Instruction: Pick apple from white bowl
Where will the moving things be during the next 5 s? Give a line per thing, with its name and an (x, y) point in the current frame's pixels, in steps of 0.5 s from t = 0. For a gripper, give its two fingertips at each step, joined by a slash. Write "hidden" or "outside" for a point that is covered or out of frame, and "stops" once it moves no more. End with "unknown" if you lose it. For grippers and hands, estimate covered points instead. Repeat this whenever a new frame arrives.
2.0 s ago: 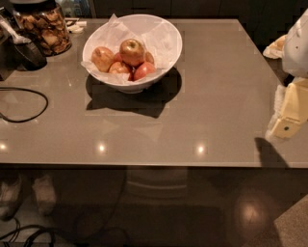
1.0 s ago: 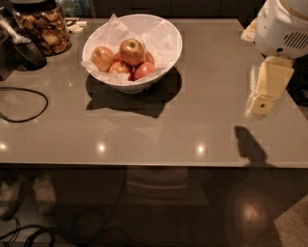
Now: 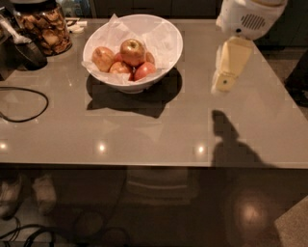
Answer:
robot gripper: (219, 93)/(218, 24) (209, 83)/(207, 15) (202, 78)/(201, 13) (191, 72)/(190, 10) (179, 65)/(180, 7) (166, 61)/(168, 6) (153, 56)/(156, 6) (145, 54)/(148, 9) (141, 54)/(143, 11) (135, 53)/(137, 14) (133, 51)/(133, 18)

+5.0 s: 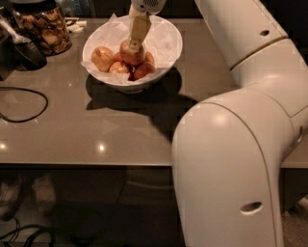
red-yellow apple: (132, 53) (132, 53) (132, 53) (132, 53) (132, 53) (132, 53) (132, 53) (132, 51) (132, 46) (132, 32) (130, 19)
robot gripper: (133, 51)/(133, 18) (133, 53)/(133, 22) (132, 57)/(133, 27) (133, 61)/(134, 30) (131, 65)/(133, 35) (131, 66)/(133, 38) (131, 64)/(133, 40) (131, 62)/(133, 38) (130, 58)/(132, 34) (130, 44)/(132, 19) (128, 32)/(130, 7)

